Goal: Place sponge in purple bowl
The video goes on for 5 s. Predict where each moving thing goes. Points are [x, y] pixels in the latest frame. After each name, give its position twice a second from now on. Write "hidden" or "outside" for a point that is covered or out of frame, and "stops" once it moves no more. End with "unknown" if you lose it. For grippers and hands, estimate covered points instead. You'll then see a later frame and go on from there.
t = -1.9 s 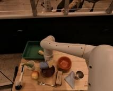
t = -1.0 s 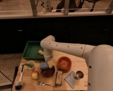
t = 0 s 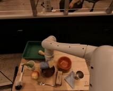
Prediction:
blue sponge: [45, 65] [47, 69] [48, 72] stops

